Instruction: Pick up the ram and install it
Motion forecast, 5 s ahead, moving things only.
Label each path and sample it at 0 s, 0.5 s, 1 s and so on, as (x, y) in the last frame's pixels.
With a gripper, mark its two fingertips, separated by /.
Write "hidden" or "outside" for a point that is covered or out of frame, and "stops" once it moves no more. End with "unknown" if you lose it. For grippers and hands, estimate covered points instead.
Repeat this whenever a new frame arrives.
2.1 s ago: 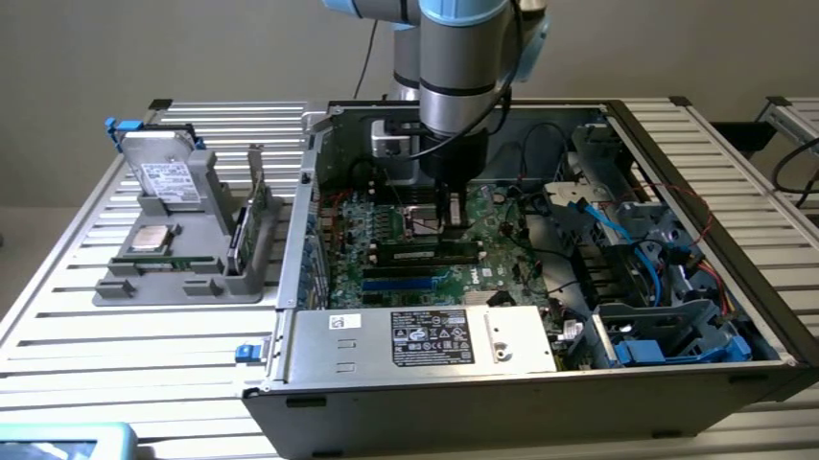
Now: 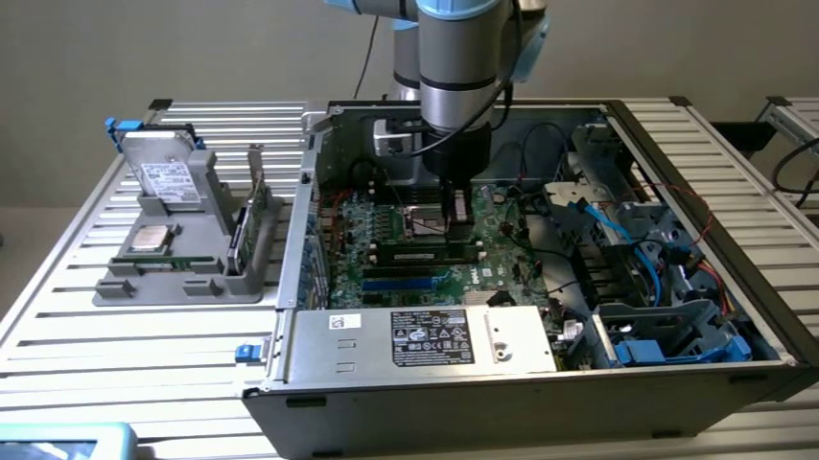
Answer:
gripper: (452, 241)/(454, 250) (457, 238)/(459, 252) (465, 234)/(468, 248) (467, 233)/(470, 247) (467, 233)/(470, 247) (467, 233)/(470, 247) (468, 237)/(469, 244) (466, 240)/(466, 241) stops

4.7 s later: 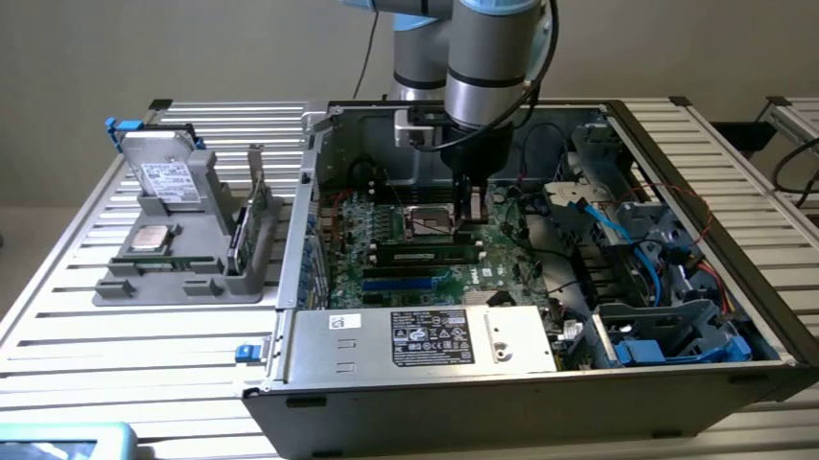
gripper: (461, 241)/(461, 241) (462, 242)/(462, 242) (463, 243)/(463, 244) (462, 245)/(462, 245) (462, 246)/(462, 246) (462, 246)/(462, 246) (462, 246)/(462, 247) (462, 247)/(462, 247) (462, 247)/(462, 247) (452, 241)/(453, 242) (435, 242)/(435, 242)

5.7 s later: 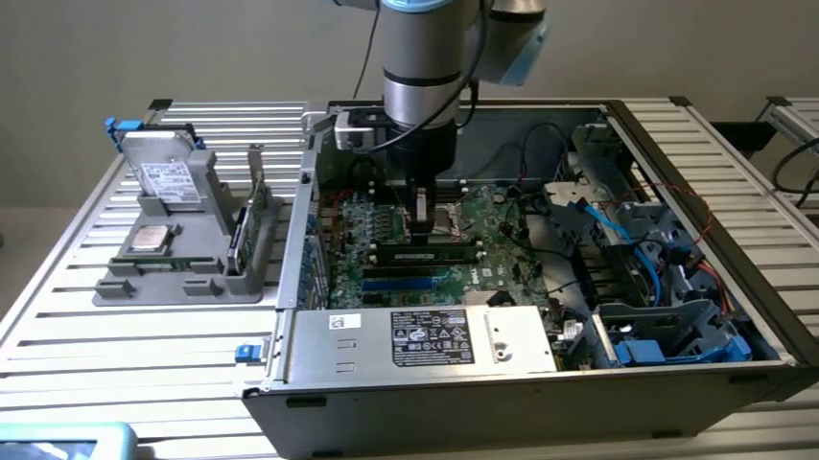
gripper: (419, 243)/(419, 243) (416, 244)/(416, 245) (413, 245)/(413, 246) (413, 247)/(413, 247) (413, 248)/(413, 248) (412, 249)/(412, 249) (412, 250)/(412, 250) (413, 249)/(413, 250) (418, 242)/(418, 243) (428, 239)/(428, 239) (435, 238)/(436, 238)

